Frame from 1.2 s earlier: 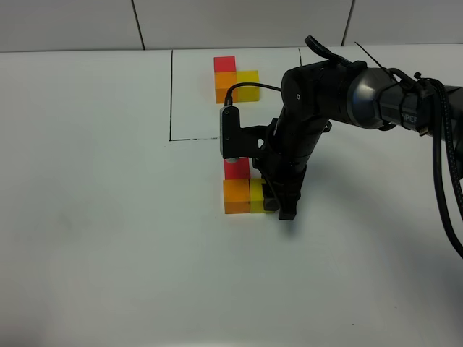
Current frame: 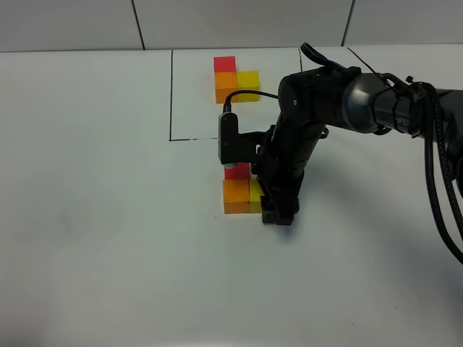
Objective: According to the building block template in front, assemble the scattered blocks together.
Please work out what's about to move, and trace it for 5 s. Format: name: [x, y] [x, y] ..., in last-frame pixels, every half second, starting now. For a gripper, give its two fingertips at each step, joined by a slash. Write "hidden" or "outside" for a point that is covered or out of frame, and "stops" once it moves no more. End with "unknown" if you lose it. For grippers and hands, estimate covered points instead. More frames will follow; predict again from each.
black robot gripper: [268, 220]/[266, 179] [312, 161]/[310, 140] [379, 105]/[377, 97] outside outside outside outside outside outside outside outside

